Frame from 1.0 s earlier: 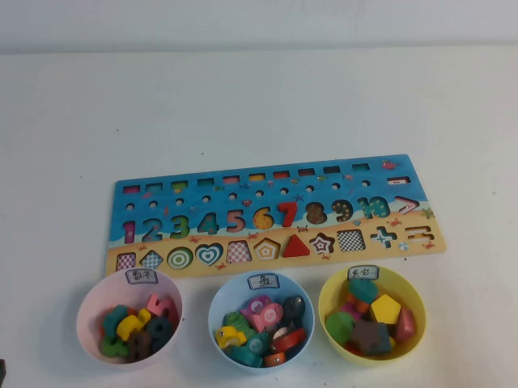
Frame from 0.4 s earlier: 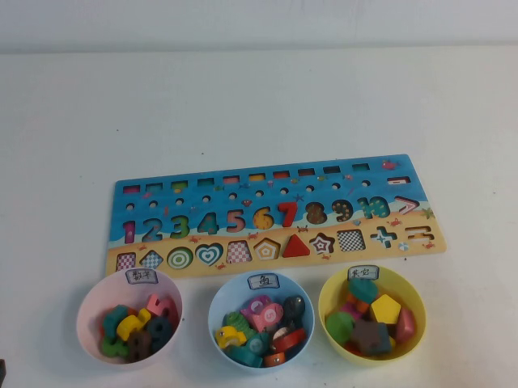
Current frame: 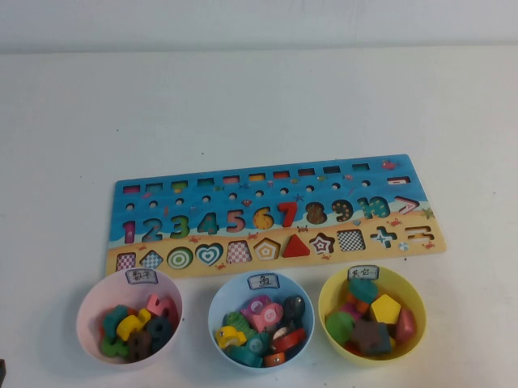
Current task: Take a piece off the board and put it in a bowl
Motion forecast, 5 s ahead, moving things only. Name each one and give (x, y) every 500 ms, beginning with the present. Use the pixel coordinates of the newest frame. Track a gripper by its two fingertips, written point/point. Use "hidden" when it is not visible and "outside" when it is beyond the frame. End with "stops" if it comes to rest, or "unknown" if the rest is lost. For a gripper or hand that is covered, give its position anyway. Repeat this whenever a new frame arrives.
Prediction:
red number 7 piece: (287, 214) (287, 214) (287, 214) (287, 214) (287, 214) (287, 214) (288, 214) (288, 214) (289, 196) (242, 214) (166, 304)
robot's right gripper: outside (503, 287)/(503, 287) (382, 248)/(382, 248) (295, 237)/(308, 234) (275, 208)/(300, 205) (274, 202)/(299, 198) (276, 206)/(300, 201) (279, 205)/(297, 202) (281, 189)/(298, 186) (197, 209)/(215, 202) (133, 303)/(152, 290)

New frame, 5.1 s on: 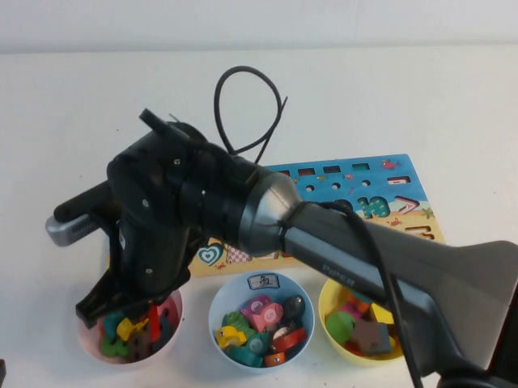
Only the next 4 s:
red number 7 piece: (151, 322) (154, 332) stops
robot's right gripper: (133, 314)/(151, 301) (131, 331)/(159, 309) (148, 282)/(168, 266) (310, 282)/(310, 282) (398, 324)/(398, 324) (431, 311)/(431, 311) outside outside outside

